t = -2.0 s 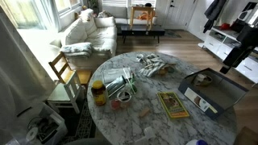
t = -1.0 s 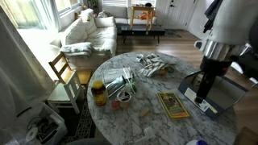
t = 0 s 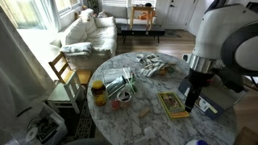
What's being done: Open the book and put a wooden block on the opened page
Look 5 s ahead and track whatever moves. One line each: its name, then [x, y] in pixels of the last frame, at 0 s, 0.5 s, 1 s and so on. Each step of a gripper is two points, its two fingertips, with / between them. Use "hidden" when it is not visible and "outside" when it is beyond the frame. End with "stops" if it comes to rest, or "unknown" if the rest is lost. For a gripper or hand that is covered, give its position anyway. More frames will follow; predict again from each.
gripper: [193, 98]/[188, 110] [182, 106]/[175, 118] [180, 108]/[172, 120] [177, 107]/[169, 119] [176, 105]/[169, 117] [180, 102]/[172, 114] [184, 95]/[175, 107] [190, 88]/[180, 99] [199, 85]/[190, 97] [195, 83]/[186, 95] [183, 84]/[177, 98]

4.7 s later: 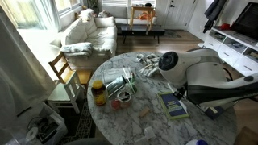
gripper: [191, 83]/[182, 96] [178, 86]/[173, 101] [170, 90]/[167, 105] [162, 93]/[161, 108] [149, 104]/[152, 118] [144, 103]/[149, 116] [144, 108]/[147, 117] [144, 110]/[146, 113] [145, 110]/[146, 113] [144, 109]/[146, 115] [142, 104]/[145, 114]

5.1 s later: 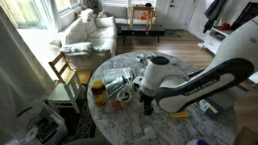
small wooden block: [143, 111] [142, 111] [147, 111] [152, 113] [158, 117] [163, 120] [163, 120] [164, 121] [163, 119] [164, 115] [164, 111]
gripper: [141, 103]/[145, 114] [140, 105]/[143, 114] [143, 108]/[145, 112] [154, 111]/[155, 115] [160, 116]/[161, 121] [162, 119]/[164, 123] [163, 117]/[164, 122] [163, 120]/[165, 124] [164, 117]/[165, 121] [164, 113]/[165, 118] [164, 110]/[166, 114]

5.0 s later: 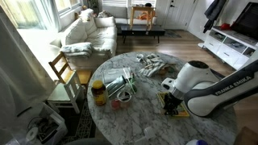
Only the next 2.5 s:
gripper: [164, 110]/[166, 114] [164, 107]/[166, 111] [162, 103]/[166, 111] [159, 95]/[165, 107] [163, 82]/[163, 94] [170, 78]/[164, 87]

